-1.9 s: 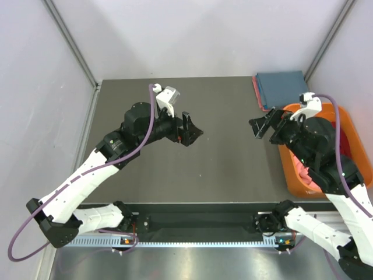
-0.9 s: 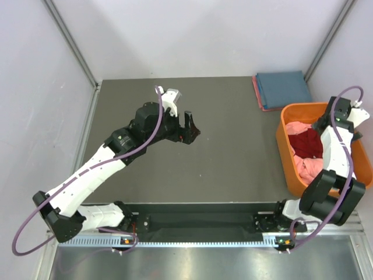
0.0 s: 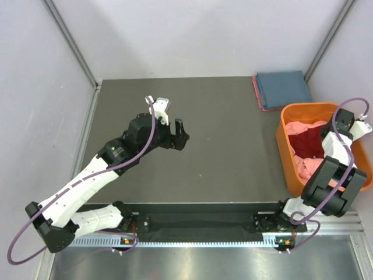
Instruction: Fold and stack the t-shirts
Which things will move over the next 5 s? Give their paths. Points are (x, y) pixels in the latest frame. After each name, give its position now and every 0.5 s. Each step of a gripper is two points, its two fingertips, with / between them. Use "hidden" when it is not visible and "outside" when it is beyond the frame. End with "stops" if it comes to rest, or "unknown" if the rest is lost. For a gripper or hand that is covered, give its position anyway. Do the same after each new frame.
dark red t-shirt: (316, 143) (328, 106) (276, 61) (240, 121) (217, 152) (208, 146) (186, 136) (183, 135) (183, 134) stops
robot's left gripper: (170, 131)/(188, 136) (169, 133)/(188, 137) (167, 133)/(186, 136) (156, 140)/(175, 141) (155, 153)/(169, 148) (165, 157)/(166, 157) (125, 107)/(130, 103) (120, 137)/(129, 131) (127, 160)/(133, 153) (128, 160)/(131, 156) (121, 143)/(121, 143)
robot's right gripper: (333, 148)/(333, 148) (355, 72)/(355, 72) (307, 16)/(307, 16) (228, 115)/(234, 118) (227, 147)/(235, 148) (231, 148)/(239, 148) (233, 151)/(241, 152) (226, 166)/(234, 167) (223, 176)/(231, 177) (220, 177)/(228, 179) (229, 170)/(229, 170)

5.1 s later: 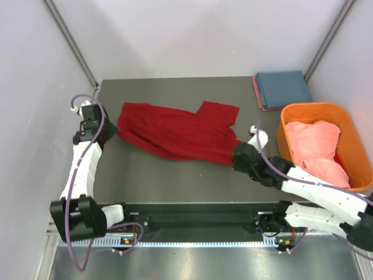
dark red t-shirt: (182, 132) (183, 129) (183, 128) (183, 128) (183, 128) (183, 128) (183, 128) (193, 112) (208, 110) (189, 133) (193, 115)
robot's left gripper: (114, 131)/(114, 131) (112, 131)/(112, 131) (120, 126)/(120, 126) (123, 126)/(123, 126) (124, 127)/(124, 127) (125, 127)/(125, 127) (125, 127)/(125, 127) (114, 91)/(114, 91) (98, 79)/(98, 79) (93, 77)/(93, 77) (115, 74)/(115, 74)
robot's right gripper: (235, 159)/(235, 159) (250, 132)/(250, 132) (237, 110)/(243, 111) (247, 117)/(252, 119) (245, 124)/(250, 127) (243, 124)/(248, 126) (245, 126)/(245, 126) (263, 81)/(263, 81) (326, 84)/(326, 84) (305, 71)/(305, 71) (257, 51)/(257, 51)

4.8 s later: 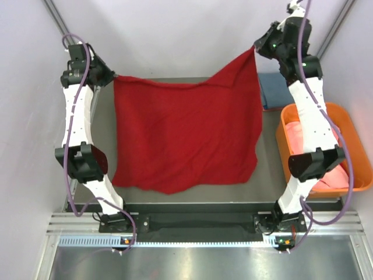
dark red t-shirt: (188, 129) (202, 86) (207, 109) (203, 118) (196, 91) (191, 75) (184, 117) (182, 127) (181, 111) (184, 108) (188, 113)
robot's left gripper: (116, 76)/(116, 76) (97, 52)/(97, 52) (72, 51)/(72, 51) (99, 68)/(99, 68) (104, 34)/(104, 34) (95, 69)/(95, 69) (109, 155)/(109, 155) (99, 157)/(99, 157) (72, 93)/(72, 93) (47, 75)/(47, 75) (106, 74)/(106, 74)
robot's right gripper: (257, 42)/(257, 42) (302, 30)/(302, 30) outside (319, 51)/(319, 51) (272, 5)/(272, 5) (291, 42)/(291, 42) (259, 159)/(259, 159) (261, 155)/(261, 155) (292, 94)/(292, 94) (362, 99)/(362, 99) (283, 35)/(283, 35)

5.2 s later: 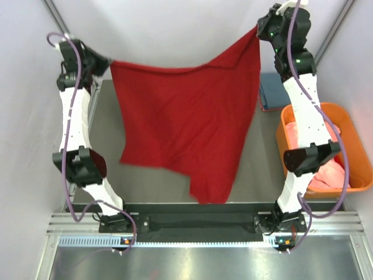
dark red t-shirt: (189, 115) (204, 54) (187, 113) (183, 129) (182, 133) (181, 134) (180, 135) (180, 135) (179, 132) (179, 128) (179, 125)
robot's left gripper: (110, 59)/(110, 59) (102, 49)/(102, 49) (104, 139)/(104, 139) (102, 162)/(102, 162) (98, 163)/(98, 163) (100, 164)/(100, 164) (109, 175)/(109, 175) (108, 173)/(108, 173) (106, 167)/(106, 167) (108, 158)/(108, 158) (110, 148)/(110, 148)
robot's right gripper: (261, 19)/(261, 19) (300, 1)/(300, 1) (267, 139)/(267, 139) (259, 165)/(259, 165) (242, 172)/(242, 172) (249, 169)/(249, 169) (254, 175)/(254, 175) (249, 168)/(249, 168) (240, 156)/(240, 156) (243, 136)/(243, 136) (243, 122)/(243, 122)

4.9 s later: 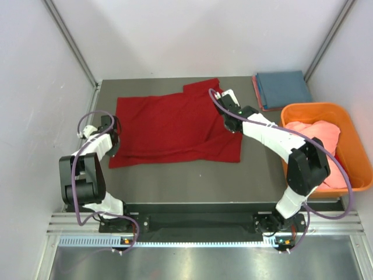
robot's left gripper: (111, 152)/(111, 152) (112, 142)/(112, 142) (113, 139)/(113, 139) (106, 139)/(111, 133) (109, 142)/(116, 135) (110, 160)/(118, 152) (113, 159)/(117, 155) (113, 157)/(113, 157) (109, 162)/(111, 159) (113, 139)/(118, 134) (119, 137)/(124, 133)
robot's right gripper: (242, 124)/(242, 124) (241, 119)/(241, 119) (240, 111)/(240, 111) (233, 107)/(233, 107) (225, 114)/(230, 111) (237, 148)/(243, 146) (236, 153)/(242, 151) (241, 154)/(241, 154) (246, 162)/(246, 162) (243, 150)/(250, 151) (222, 141)/(228, 145)

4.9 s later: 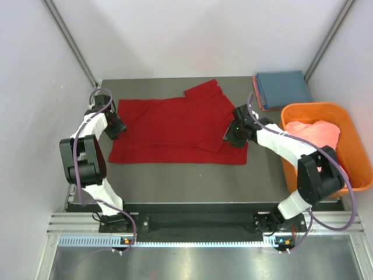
robot's left gripper: (119, 137)/(125, 133) (118, 138)/(123, 134) (117, 138)/(121, 135) (117, 136)/(117, 136) (114, 136)/(114, 136) (113, 136)/(116, 134) (115, 139)/(117, 138) (115, 139)/(115, 139) (113, 139)/(113, 139) (112, 139)/(112, 139) (110, 128)/(114, 126)
robot's right gripper: (225, 141)/(231, 144) (217, 142)/(223, 146) (215, 146)/(220, 151) (216, 149)/(216, 149) (215, 139)/(215, 139) (212, 134)/(212, 134) (212, 134)/(212, 134) (209, 125)/(209, 125) (208, 125)/(208, 125) (202, 119)/(202, 119) (200, 123)/(207, 121)

